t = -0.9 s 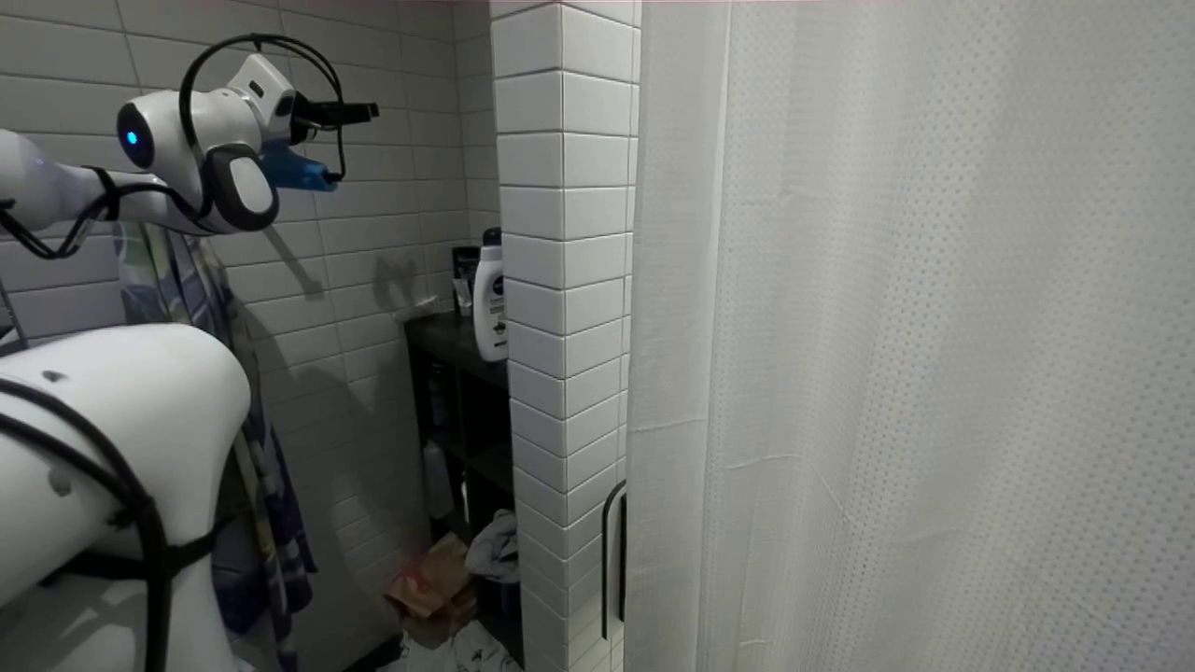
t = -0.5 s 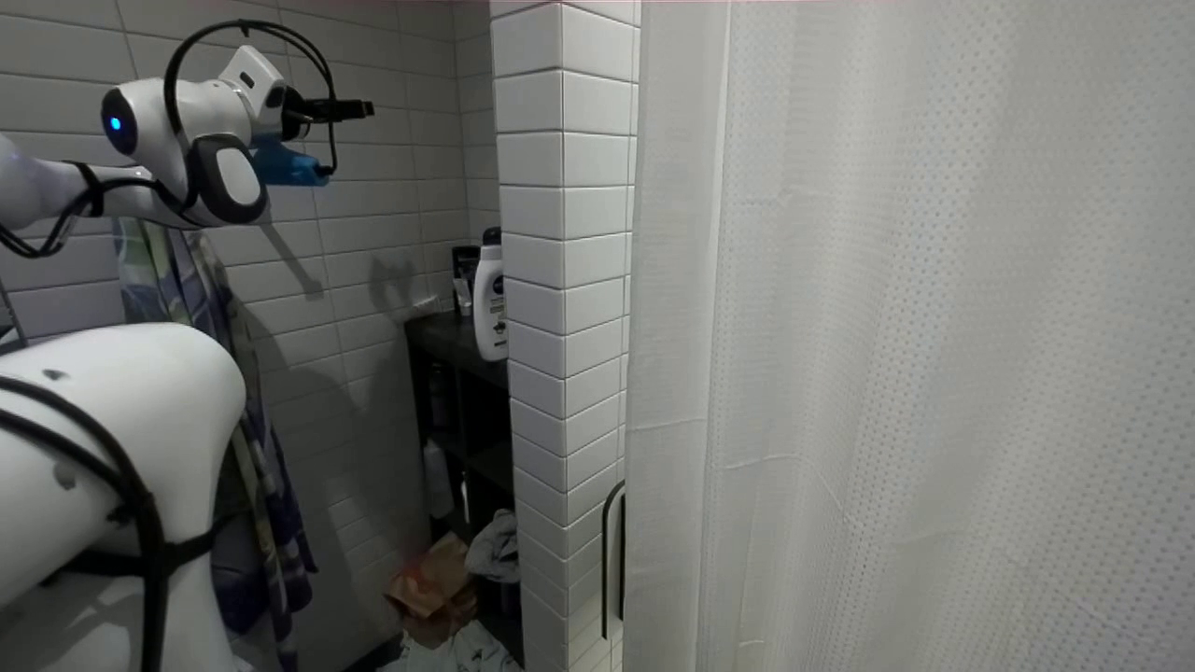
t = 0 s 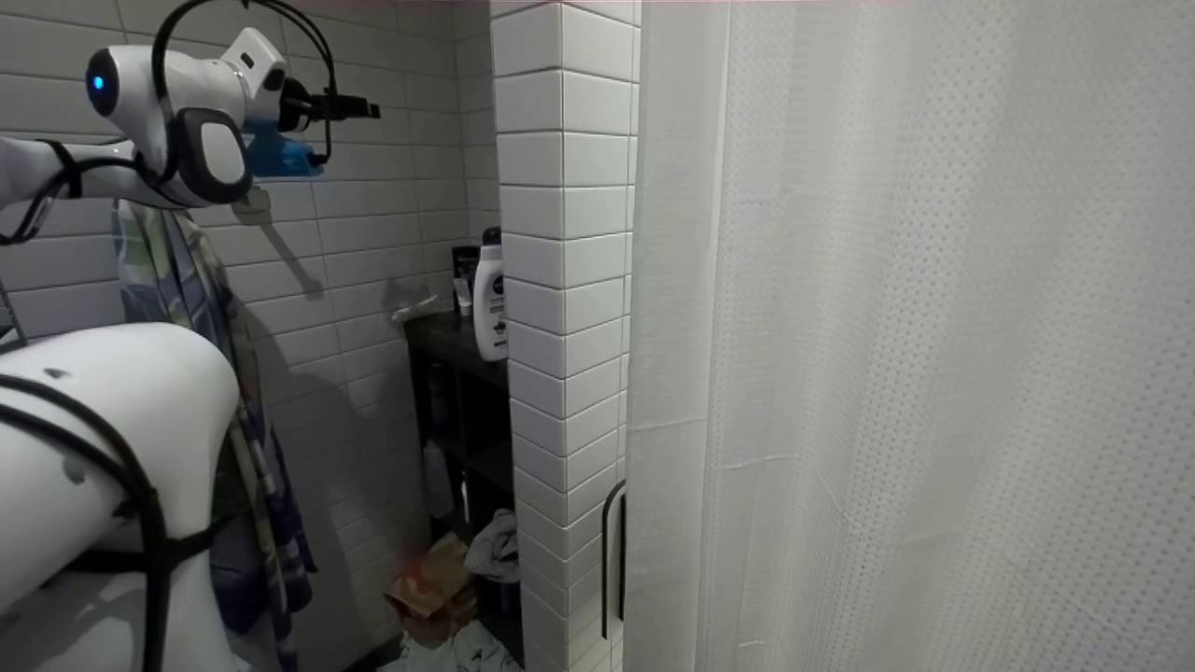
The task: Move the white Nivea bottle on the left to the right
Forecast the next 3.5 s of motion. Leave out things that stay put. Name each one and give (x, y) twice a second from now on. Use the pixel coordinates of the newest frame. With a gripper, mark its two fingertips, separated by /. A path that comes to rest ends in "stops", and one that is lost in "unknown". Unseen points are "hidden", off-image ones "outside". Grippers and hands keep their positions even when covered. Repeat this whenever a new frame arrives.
gripper: (376, 114)/(341, 117) (373, 114)/(339, 121) (370, 136)/(336, 142) (386, 195)/(357, 202) (380, 226)/(352, 237) (367, 245)/(335, 258) (356, 254)/(313, 267) (325, 263)/(267, 277)

